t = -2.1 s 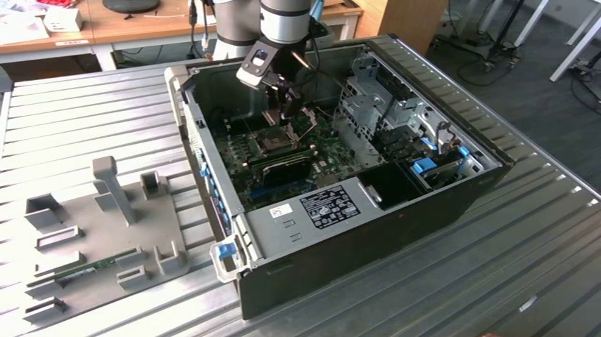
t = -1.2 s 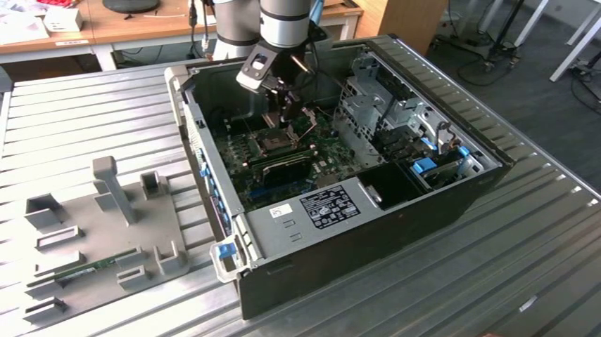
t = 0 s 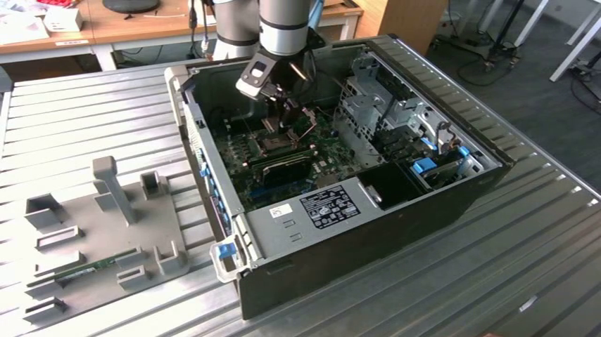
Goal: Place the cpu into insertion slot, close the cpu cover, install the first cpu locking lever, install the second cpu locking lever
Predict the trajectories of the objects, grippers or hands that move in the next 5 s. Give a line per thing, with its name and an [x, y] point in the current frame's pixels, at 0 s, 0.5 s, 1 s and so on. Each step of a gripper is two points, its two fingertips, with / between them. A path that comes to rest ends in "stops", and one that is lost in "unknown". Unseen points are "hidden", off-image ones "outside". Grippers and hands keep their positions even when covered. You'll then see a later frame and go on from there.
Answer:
cpu chip: [273, 124] [273, 126] [272, 128] [272, 131] [272, 132] [272, 134] stops
robot gripper: [272, 120]/[280, 129] [272, 121]/[279, 131] [271, 123]/[279, 133] [271, 126]/[279, 136] [271, 128]/[279, 137] [271, 129]/[279, 138] stops

